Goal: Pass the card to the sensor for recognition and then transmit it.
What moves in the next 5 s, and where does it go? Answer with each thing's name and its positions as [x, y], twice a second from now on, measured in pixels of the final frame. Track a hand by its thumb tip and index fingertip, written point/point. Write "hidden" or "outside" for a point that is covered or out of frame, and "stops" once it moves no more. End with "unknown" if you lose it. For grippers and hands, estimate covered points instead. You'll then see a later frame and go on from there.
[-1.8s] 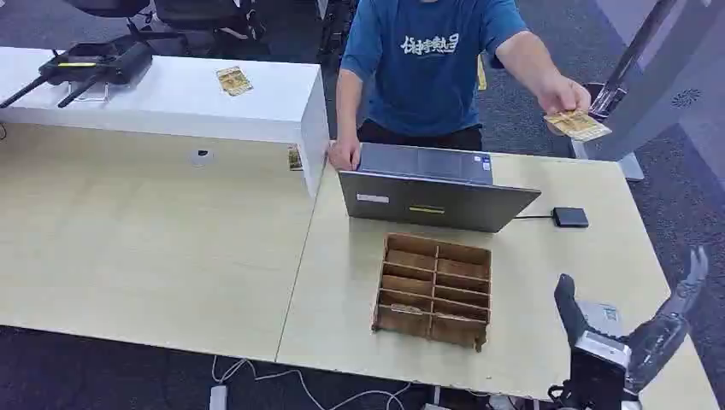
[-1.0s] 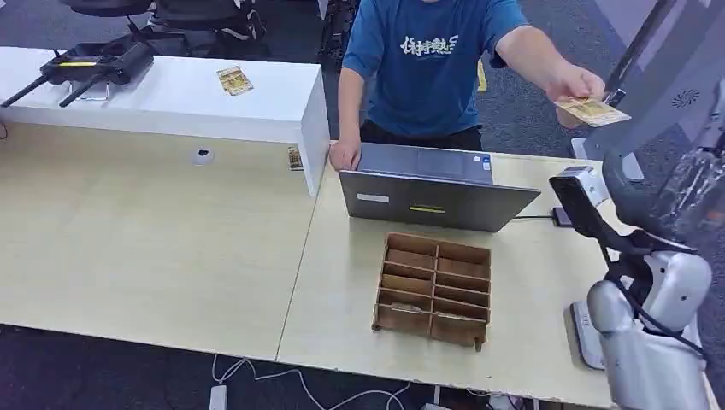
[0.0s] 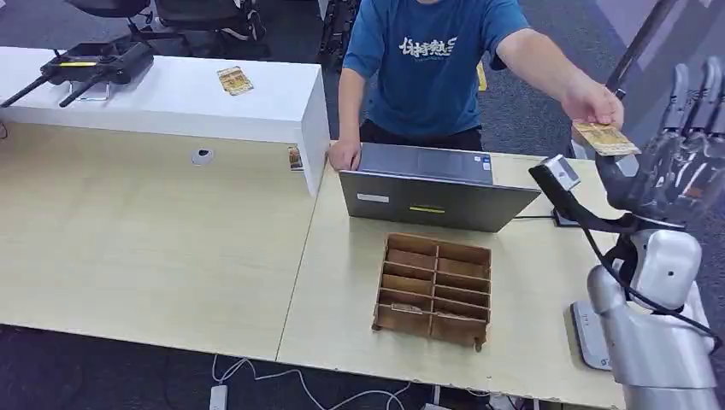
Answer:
gold card: [606, 138] [608, 129] [610, 123] [612, 129] [600, 140] [600, 143] [631, 179] [647, 221] [663, 262] [671, 283] [669, 297]
robot hand: [603, 157]/[681, 67] [615, 144]/[651, 96] [624, 134]/[627, 119] [621, 135]/[628, 122] [622, 151]/[630, 136] [622, 153]/[630, 138] [654, 190]/[662, 178] [670, 232]/[678, 221] [686, 275]/[695, 263] [694, 294]/[703, 283] [692, 309]/[701, 297]
human hand on the right: [604, 121]/[614, 128] [608, 117]/[617, 124] [607, 114]/[613, 122] [568, 122]/[571, 133] [512, 181]/[523, 193] [515, 181]/[524, 190] [512, 182]/[526, 193] [506, 183]/[522, 193] [501, 184]/[517, 194] stops

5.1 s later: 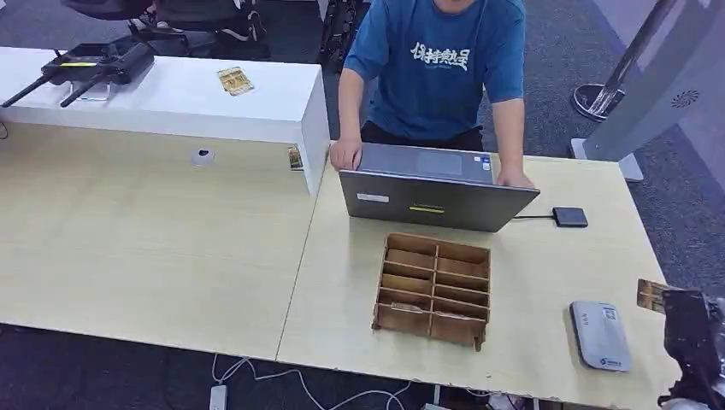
gold card: [668, 300] [651, 319] [633, 329] [615, 333] [597, 337] [590, 333] [590, 323] [594, 306] [612, 297] [615, 302] [618, 310]
robot hand: [691, 311]/[700, 300] [674, 331]/[684, 320] [656, 340]/[666, 329] [638, 342]/[647, 331] [619, 345]/[628, 332] [612, 341]/[621, 328] [613, 331]/[622, 318] [616, 314]/[625, 300] [633, 304]/[643, 290] [637, 309]/[647, 296] [640, 316]/[650, 302]
human hand on the right: [500, 185]/[517, 194] [500, 185]/[517, 194] [500, 185]/[517, 194] [500, 185]/[517, 194] [500, 185]/[517, 194] [500, 185]/[517, 194] [500, 184]/[517, 194] [502, 183]/[518, 194] [521, 187]/[532, 202] [535, 188]/[537, 200] [525, 186]/[533, 198]

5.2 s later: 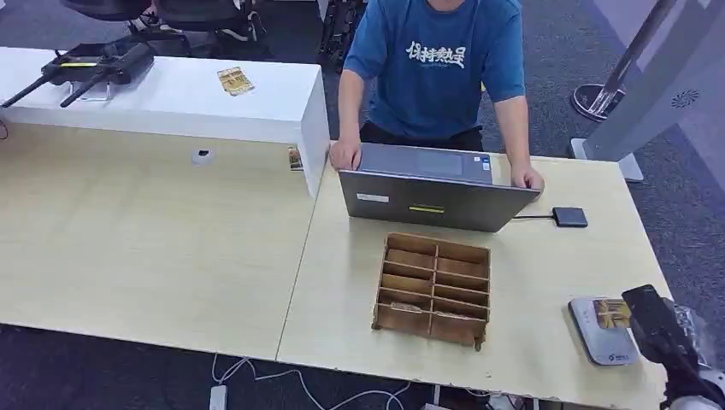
gold card: [620, 313] [616, 320] [613, 327] [606, 321] [603, 301] [608, 261] [610, 182] [606, 88] [598, 38] [537, 46] [399, 59]
robot hand: [641, 318]/[651, 305] [634, 323]/[642, 308] [627, 328]/[633, 312] [621, 321]/[627, 305] [620, 301]/[626, 286] [625, 261]/[631, 246] [624, 184]/[631, 169] [616, 92]/[622, 76] [605, 42]/[612, 26] [596, 65]/[616, 21] [597, 88]/[660, 1]
human hand on the right: [521, 185]/[531, 197] [521, 185]/[531, 197] [521, 185]/[531, 197] [521, 185]/[531, 197] [521, 185]/[531, 197] [523, 185]/[532, 194] [536, 159]/[545, 169] [554, 114]/[566, 130] [567, 80]/[578, 96] [518, 63]/[529, 66] [392, 60]/[403, 61]

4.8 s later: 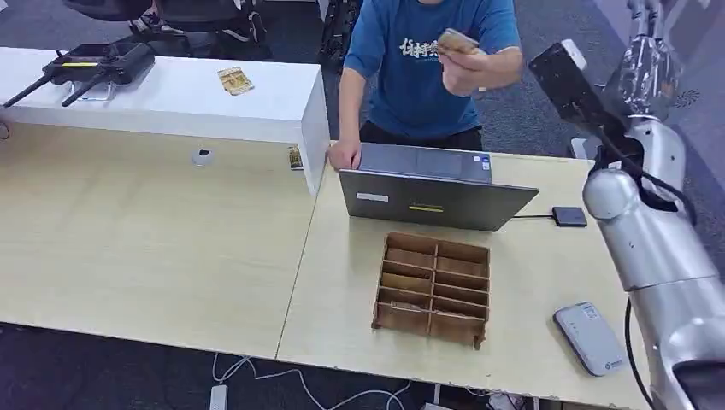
gold card: [459, 42] [308, 84] [302, 84] stops
robot hand: [597, 87]/[636, 2] [598, 89]/[698, 0] [674, 146]/[717, 89] [688, 239]/[723, 210] [650, 319]/[723, 307] [631, 349]/[723, 338] [592, 366]/[684, 346] [512, 361]/[577, 315] [469, 357]/[510, 300] [442, 353]/[466, 291] [439, 343]/[457, 281]
human hand on the right: [439, 51]/[457, 46] [321, 74]/[322, 84] [362, 83]/[361, 96] [416, 118]/[420, 131] [440, 143]/[445, 154] [438, 147]/[442, 156] [437, 146]/[442, 155] [438, 145]/[445, 155] [468, 159]/[474, 168] [498, 173]/[503, 180] [498, 174]/[502, 181]

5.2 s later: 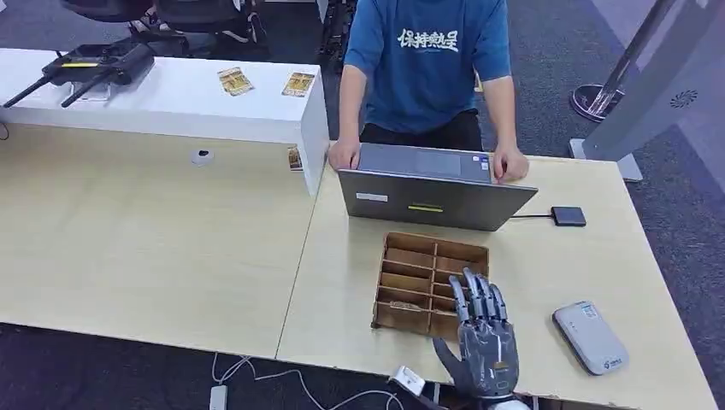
robot hand: [437, 339]/[453, 277] [438, 335]/[450, 275] [442, 344]/[457, 283] [443, 355]/[459, 293] [442, 348]/[455, 285] [440, 342]/[454, 279] [438, 336]/[454, 273] [440, 333]/[455, 270] [446, 334]/[461, 271] [450, 344]/[463, 280] [443, 349]/[455, 285]
human hand on the left: [356, 163]/[347, 171] [355, 163]/[346, 171] [356, 163]/[346, 171] [356, 163]/[346, 171] [356, 165]/[345, 173] [354, 167]/[344, 179] [352, 170]/[342, 185] stops
human hand on the right: [497, 174]/[502, 181] [498, 176]/[504, 181] [499, 174]/[502, 181] [498, 174]/[501, 181] [500, 174]/[504, 181] [501, 180]/[511, 193] [502, 185]/[517, 205] [502, 187]/[521, 211] stops

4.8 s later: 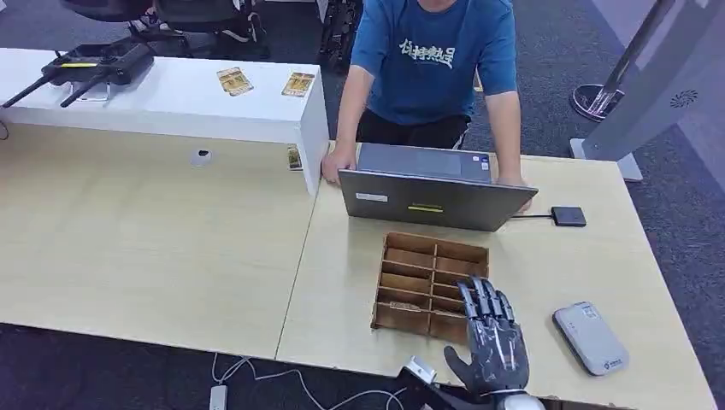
gold card: [458, 319] [458, 319] [458, 319] [458, 319] [453, 332] [454, 336] [445, 326] [481, 316] [596, 303] [621, 226] [620, 134]
wooden card organizer: [433, 290] [433, 290] [433, 290] [433, 290] [434, 301] [434, 305] [434, 314] stops
robot hand: [447, 349]/[461, 284] [436, 349]/[445, 287] [436, 349]/[444, 287] [437, 345]/[446, 288] [443, 338]/[446, 314] [445, 336]/[447, 322] [433, 322]/[435, 311] [483, 314]/[481, 300] [609, 304]/[611, 286] [632, 221]/[640, 206] [624, 120]/[639, 110]
human hand on the right: [500, 186]/[522, 211] [500, 186]/[523, 212] [500, 186]/[523, 212] [500, 186]/[523, 212] [500, 186]/[523, 212] [500, 186]/[523, 212] [500, 186]/[523, 212] [500, 186]/[523, 212] [500, 186]/[523, 212] [503, 157]/[527, 172] [506, 121]/[532, 122]

